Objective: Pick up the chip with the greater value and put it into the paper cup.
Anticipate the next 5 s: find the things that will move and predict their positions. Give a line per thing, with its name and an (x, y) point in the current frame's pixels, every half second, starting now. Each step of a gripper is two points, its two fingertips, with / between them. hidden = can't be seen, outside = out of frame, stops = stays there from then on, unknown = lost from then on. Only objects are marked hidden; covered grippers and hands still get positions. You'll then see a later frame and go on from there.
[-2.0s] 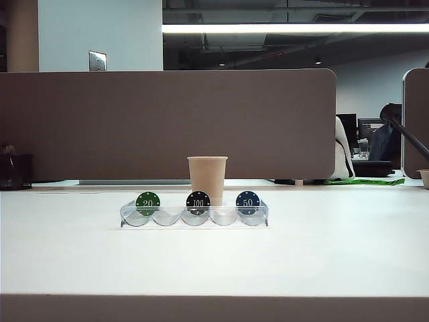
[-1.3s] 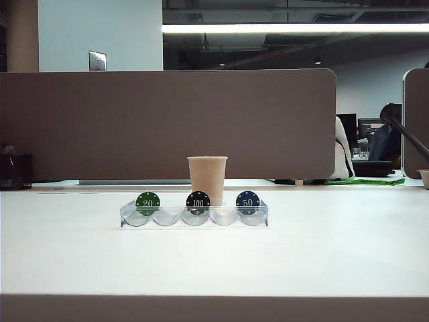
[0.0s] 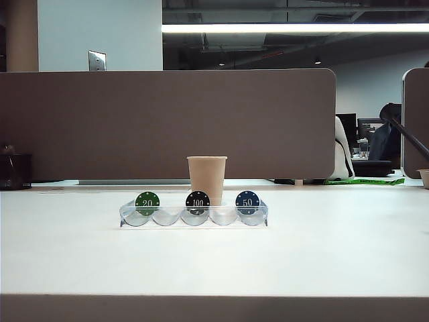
robot's left gripper: outside (36, 74)/(36, 74) (67, 80)/(67, 80) (63, 101)/(63, 101) (70, 95)/(70, 95) (73, 91)/(73, 91) stops
robot's right gripper: outside (312, 55)/(313, 55) (260, 85)/(261, 85) (246, 106)/(247, 106) (227, 97)/(228, 98) (209, 130)/(210, 130) (208, 141)/(208, 141) (196, 153)/(197, 150) (193, 165)/(195, 160) (193, 184)/(195, 175) (192, 191)/(195, 182)

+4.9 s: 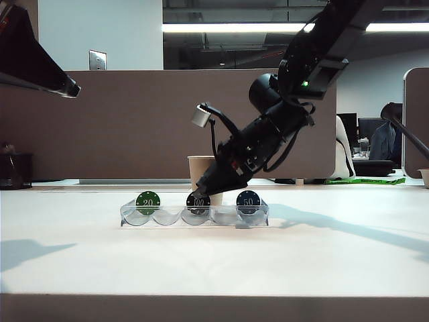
robot's right gripper: (192, 190)/(195, 181) (190, 187)/(195, 178) (192, 189)/(197, 180) (193, 191)/(198, 183) (193, 203)/(199, 195) (194, 201)/(198, 195) (192, 199)/(196, 194) (192, 198)/(196, 194) (191, 195)/(194, 191) (191, 194)/(194, 192) (191, 189)/(193, 186)

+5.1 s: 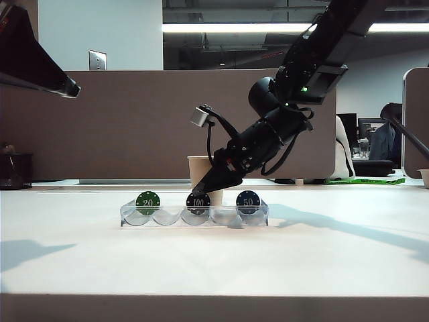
black 100 poker chip: (198, 203) (198, 203) (198, 202) (197, 179) (198, 144) (201, 122) (207, 139) hidden hidden hidden hidden
robot's left gripper: (73, 91)/(73, 91) (73, 91)/(73, 91) (73, 91)/(73, 91) (73, 91)/(73, 91) (73, 90)/(73, 90) (85, 37)/(85, 37) (84, 43)/(84, 43) (83, 48)/(83, 48) (61, 52)/(61, 52) outside outside
robot's right gripper: (191, 188)/(193, 187) (192, 189)/(193, 188) (193, 191)/(194, 191) (193, 181)/(193, 181) (189, 120)/(190, 120) (199, 108)/(200, 107) (203, 130)/(204, 130) (204, 129)/(205, 129) (247, 76)/(248, 77) (295, 33)/(296, 33) outside

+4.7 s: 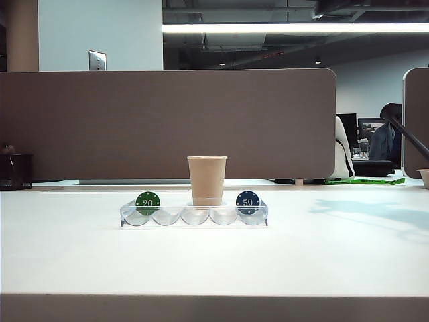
robot's right gripper: (315, 10)/(316, 10) outside outside outside outside outside outside outside outside outside outside

